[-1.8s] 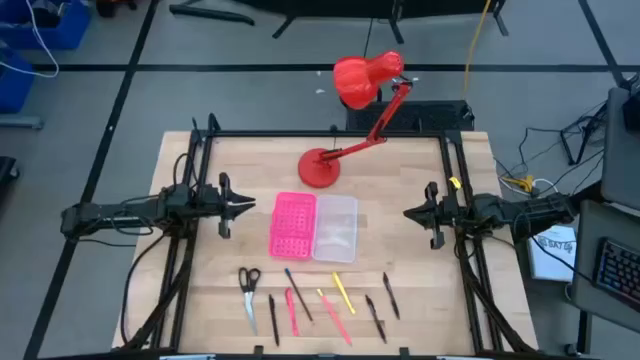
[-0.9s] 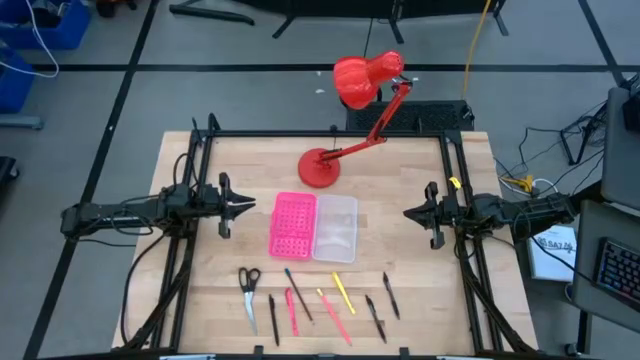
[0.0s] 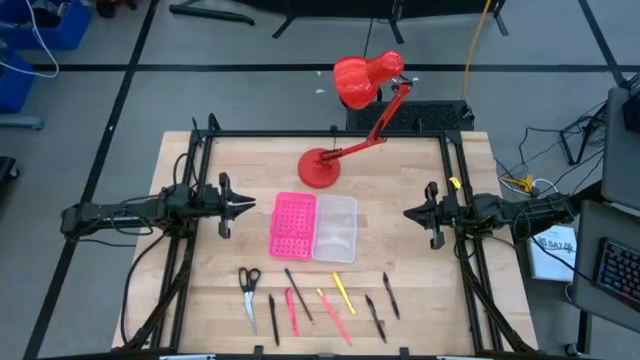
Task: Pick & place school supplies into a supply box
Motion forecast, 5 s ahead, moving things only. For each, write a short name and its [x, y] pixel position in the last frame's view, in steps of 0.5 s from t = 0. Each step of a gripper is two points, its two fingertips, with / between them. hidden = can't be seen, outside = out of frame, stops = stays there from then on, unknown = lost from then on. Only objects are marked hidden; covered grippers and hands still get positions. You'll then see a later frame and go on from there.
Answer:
robot's left gripper: [256, 200]/[256, 204] [256, 200]/[256, 204] [256, 200]/[256, 204] [256, 200]/[256, 204] [256, 200]/[256, 204] [256, 203]/[256, 207] [252, 200]/[251, 203] [263, 204]/[264, 206] [251, 259]/[251, 259] [249, 278]/[252, 278] [244, 275]/[255, 273]

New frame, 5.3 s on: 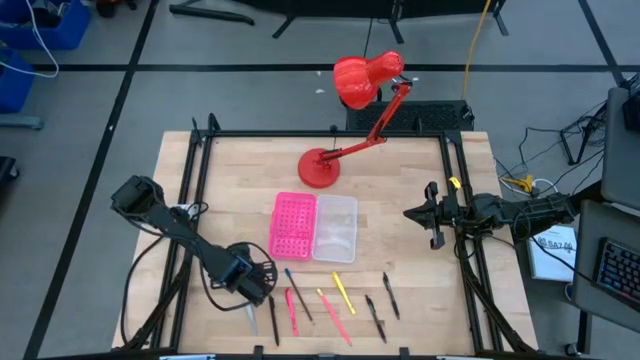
black-handled scissors: [249, 298] [249, 298] [246, 297] [270, 271] [306, 240] [334, 226] [335, 225] [334, 222] [333, 222] [337, 226] [338, 227]
robot's left gripper: [245, 277]/[257, 276] [244, 277]/[254, 276] [245, 276]/[249, 276] [260, 258]/[264, 258] [314, 216]/[318, 217] [344, 212]/[348, 213] [341, 204]/[344, 205] [337, 202]/[341, 203] [335, 203]/[338, 204] [333, 204]/[343, 208] [330, 180]/[330, 181]

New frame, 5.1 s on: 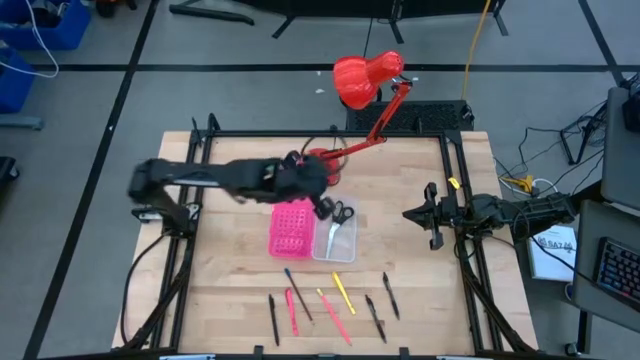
robot's left gripper: [330, 180]/[330, 181] [303, 197]/[303, 197] [275, 216]/[275, 216] [259, 225]/[259, 225] [262, 211]/[262, 212] [261, 204]/[261, 207] stops
robot's right gripper: [401, 216]/[401, 216] [401, 216]/[401, 216] [401, 211]/[401, 211] [399, 211]/[399, 211] [393, 214]/[393, 214] [372, 282]/[372, 282] [391, 318]/[391, 318] [387, 313]/[393, 310] [390, 306]/[404, 298] [398, 302]/[402, 299] [392, 296]/[393, 295]

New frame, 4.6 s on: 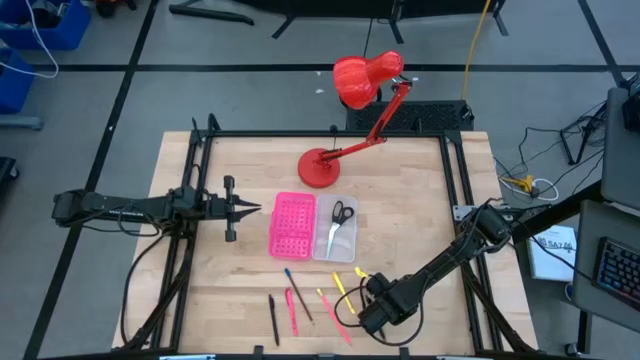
robot's right gripper: [399, 302]/[400, 300] [390, 295]/[392, 294] [363, 253]/[364, 253] [324, 228]/[325, 228] [328, 230]/[330, 229] [328, 226]/[332, 226] [338, 225]/[341, 224] [363, 254]/[363, 254] [370, 232]/[370, 232] [400, 222]/[400, 222] [402, 214]/[402, 214]

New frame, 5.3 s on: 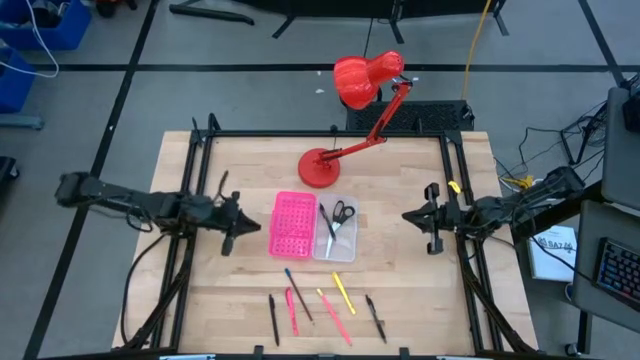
black pen: [274, 320] [274, 320] [274, 320] hidden hidden hidden hidden [295, 280] [331, 242] [330, 228] [328, 227]
robot's left gripper: [262, 227]/[261, 230] [272, 266]/[272, 269] [282, 310]/[279, 315] [282, 321]/[269, 328] [276, 316]/[269, 320] [275, 318]/[270, 320] [271, 311]/[269, 312] [295, 277]/[294, 277] [336, 238]/[334, 238] [332, 225]/[330, 225] [327, 222]/[325, 223]

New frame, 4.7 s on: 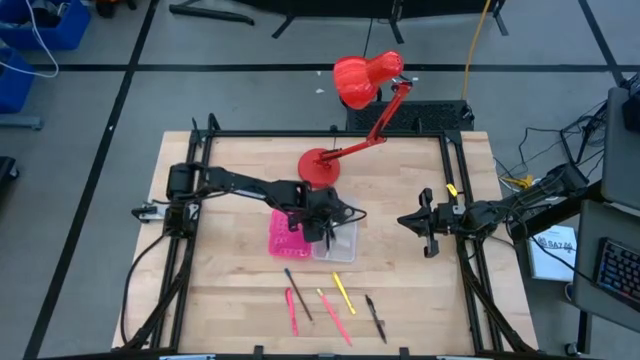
robot's left gripper: [328, 226]/[326, 226] [328, 223]/[325, 225] [333, 227]/[324, 230] [275, 244]/[274, 244] [268, 223]/[267, 223] [250, 227]/[250, 227] [251, 229]/[251, 229] [255, 212]/[254, 214] [255, 212]/[255, 215] [252, 201]/[252, 204] [251, 200]/[251, 203]
robot's right gripper: [397, 219]/[397, 219] [397, 219]/[397, 219] [397, 219]/[397, 219] [397, 219]/[397, 219] [396, 220]/[396, 220] [395, 220]/[395, 220] [395, 221]/[395, 221] [380, 222]/[380, 222] [360, 299]/[360, 299] [368, 332]/[368, 332] [376, 336]/[385, 327]

